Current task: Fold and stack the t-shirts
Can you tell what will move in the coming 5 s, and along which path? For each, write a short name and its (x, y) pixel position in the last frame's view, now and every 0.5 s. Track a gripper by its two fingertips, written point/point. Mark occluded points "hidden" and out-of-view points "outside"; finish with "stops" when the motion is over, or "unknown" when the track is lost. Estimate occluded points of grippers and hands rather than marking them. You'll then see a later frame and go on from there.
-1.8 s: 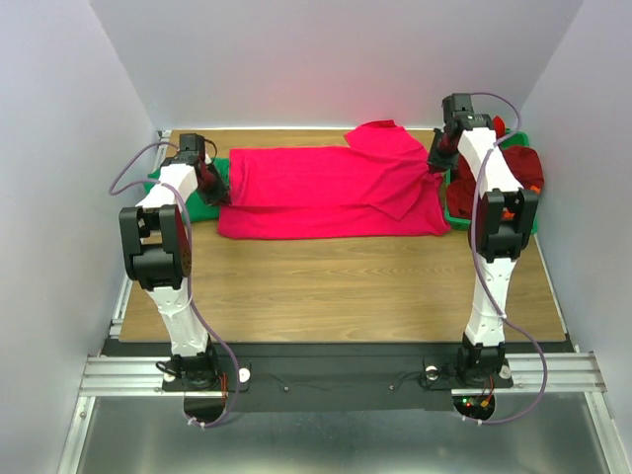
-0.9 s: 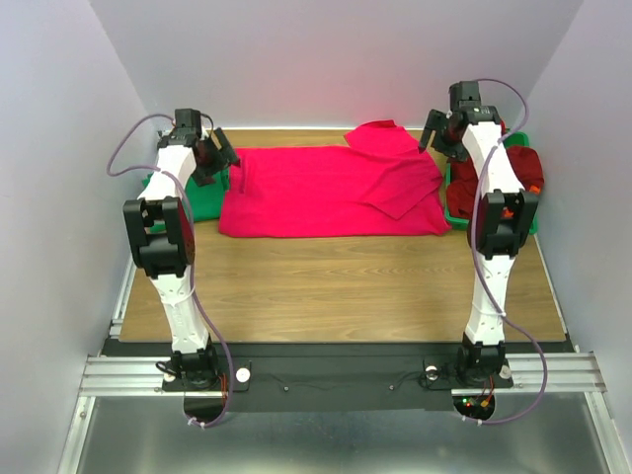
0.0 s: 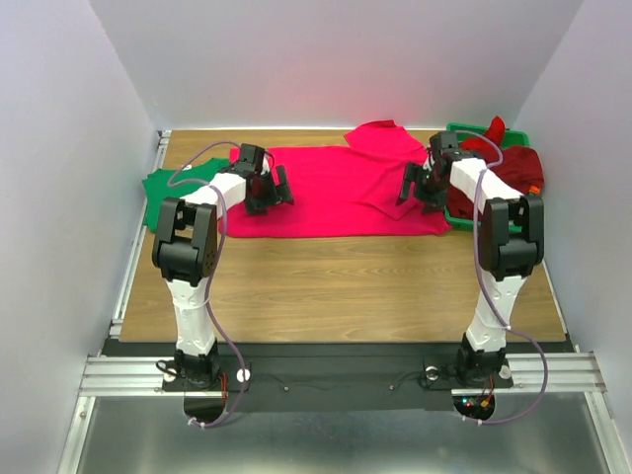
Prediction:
pink t-shirt: (339, 188) (339, 191) (339, 214) (337, 230) (335, 242) (335, 240) (339, 245) stops
robot's left gripper: (267, 212)/(294, 203) (267, 216)/(293, 208) (260, 247)/(286, 236) (245, 279)/(272, 264) (259, 252)/(287, 240) (275, 252)/(302, 244) (277, 257)/(305, 250) (297, 227)/(328, 224) (292, 249)/(323, 246) stops
robot's right gripper: (397, 204)/(421, 212) (400, 222)/(423, 229) (406, 250)/(430, 257) (410, 269)/(435, 278) (406, 243)/(431, 251) (409, 265)/(434, 275) (419, 274)/(447, 286) (423, 231)/(449, 241) (404, 269)/(424, 275) (400, 274)/(415, 278) (399, 279)/(407, 281)

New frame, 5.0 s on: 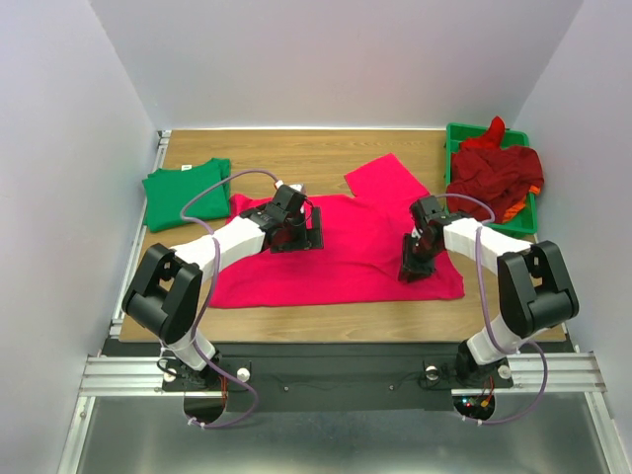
pink t-shirt: (339, 246) (339, 246) (339, 246) (338, 244) (338, 244) (338, 244) (338, 245) (341, 252) (346, 267) (348, 274) (348, 274)
robot's left gripper: (292, 249)/(323, 246) (292, 249)/(323, 246) (291, 251)/(322, 249) (290, 253)/(321, 250) (289, 256)/(320, 253) (288, 256)/(319, 254) (279, 273)/(310, 272) (281, 275)/(310, 273) (286, 295)/(316, 292) (269, 228)/(301, 219) (231, 216)/(257, 205)
robot's right gripper: (399, 279)/(407, 281) (401, 276)/(402, 277) (393, 248)/(394, 248) (387, 234)/(388, 234) (377, 224)/(392, 226) (379, 212)/(401, 216) (389, 244)/(415, 248) (395, 261)/(422, 267) (399, 283)/(426, 291) (397, 255)/(427, 264) (396, 240)/(426, 249)

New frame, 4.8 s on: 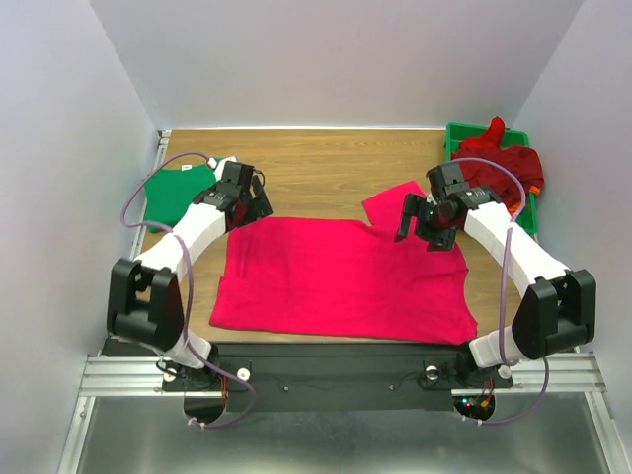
robot's left gripper: (236, 223)/(265, 211) (229, 210)/(252, 200) (232, 216)/(250, 208) (231, 219)/(245, 212) (230, 218)/(241, 212) (234, 216)/(235, 215) (239, 216)/(240, 216) (240, 218)/(241, 217) (241, 218)/(242, 217) (244, 213)/(245, 213) (241, 212)/(242, 212)
robot's right gripper: (396, 240)/(426, 249) (396, 240)/(426, 249) (397, 246)/(426, 255) (397, 246)/(426, 255) (395, 235)/(426, 242) (392, 191)/(420, 197) (401, 176)/(425, 182) (403, 179)/(422, 184) (415, 182)/(418, 183) (415, 186)/(415, 186) (424, 195)/(424, 195)

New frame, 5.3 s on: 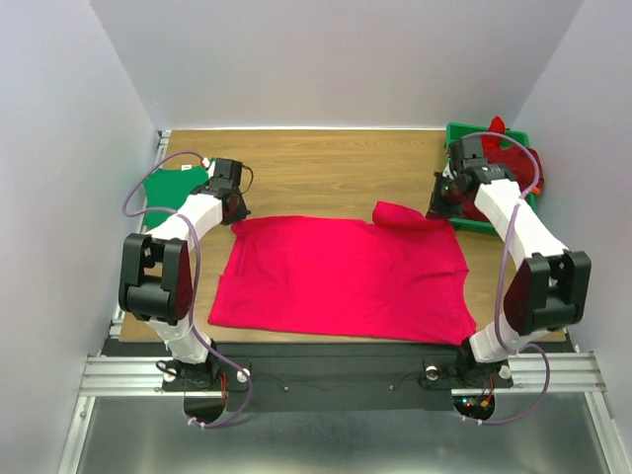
pink t-shirt: (349, 276) (346, 286) (344, 293) stops
robot's left gripper: (237, 219)/(238, 218) (230, 232)/(231, 232) (223, 247)/(224, 246) (222, 258)/(238, 251) (217, 260)/(248, 245) (218, 241)/(245, 231) (217, 237)/(242, 227) (215, 237)/(239, 228) (221, 238)/(241, 230) (223, 241)/(238, 235) (227, 246)/(235, 242)
robot's right gripper: (427, 217)/(427, 217) (436, 245)/(436, 245) (443, 272)/(443, 272) (441, 281)/(452, 285) (430, 273)/(452, 282) (428, 258)/(449, 268) (443, 261)/(461, 272) (456, 264)/(472, 275) (457, 268)/(468, 274) stops

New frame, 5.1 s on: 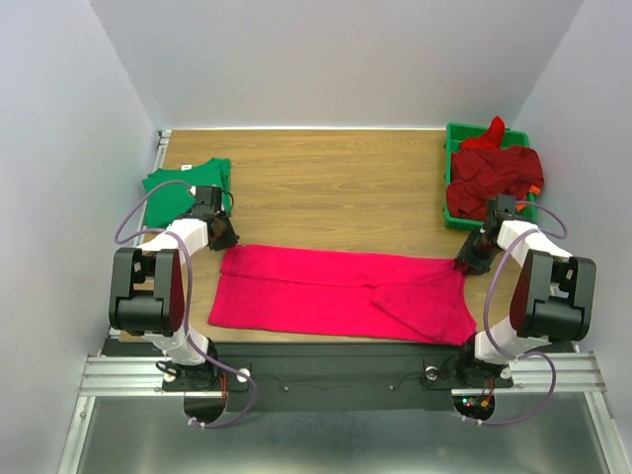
pink t-shirt: (344, 294) (345, 292) (346, 290) (349, 288) (349, 288) (349, 288) (348, 288) (340, 281) (312, 268) stops
robot's left gripper: (229, 245)/(234, 243) (231, 244)/(231, 244) (221, 237)/(221, 237) (210, 239)/(227, 232) (227, 218)/(253, 211) (277, 241)/(301, 240) (277, 259)/(302, 256) (261, 261)/(289, 256) (240, 264)/(269, 257) (259, 207)/(288, 201) (294, 226)/(321, 222)
robot's right gripper: (456, 267)/(464, 272) (460, 270)/(460, 270) (465, 265)/(465, 265) (465, 257)/(471, 260) (467, 237)/(491, 251) (429, 264)/(452, 274) (418, 269)/(442, 277) (402, 253)/(425, 258) (369, 209)/(390, 215) (363, 199)/(385, 203) (347, 218)/(369, 220)

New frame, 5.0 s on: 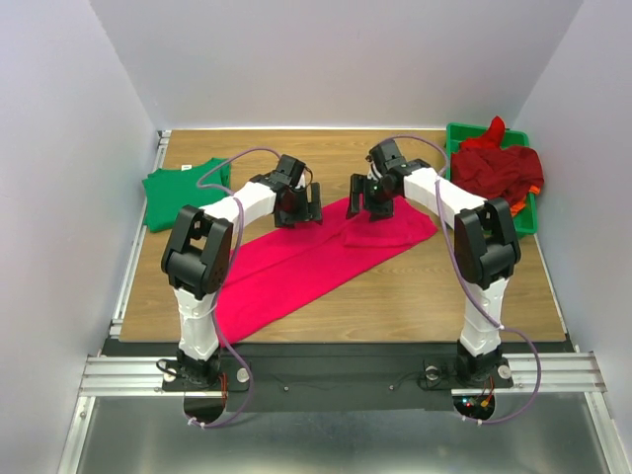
pink t-shirt: (309, 265) (310, 265) (312, 266) (312, 266) (312, 266) (313, 266) (313, 265) (315, 260) (325, 252) (337, 248) (337, 248)
robot's left gripper: (295, 226)/(322, 222) (297, 227)/(324, 222) (297, 229)/(324, 224) (297, 229)/(324, 224) (297, 229)/(324, 224) (298, 229)/(324, 224) (297, 229)/(323, 225) (296, 229)/(323, 226) (303, 236)/(328, 233) (310, 216)/(335, 215) (312, 227)/(337, 237)
robot's right gripper: (346, 218)/(368, 221) (337, 234)/(357, 235) (340, 241)/(360, 243) (341, 247)/(361, 248) (341, 249)/(362, 251) (345, 249)/(366, 250) (368, 233)/(390, 236) (372, 217)/(394, 221) (363, 179)/(384, 184) (355, 162)/(377, 167) (366, 154)/(391, 157)

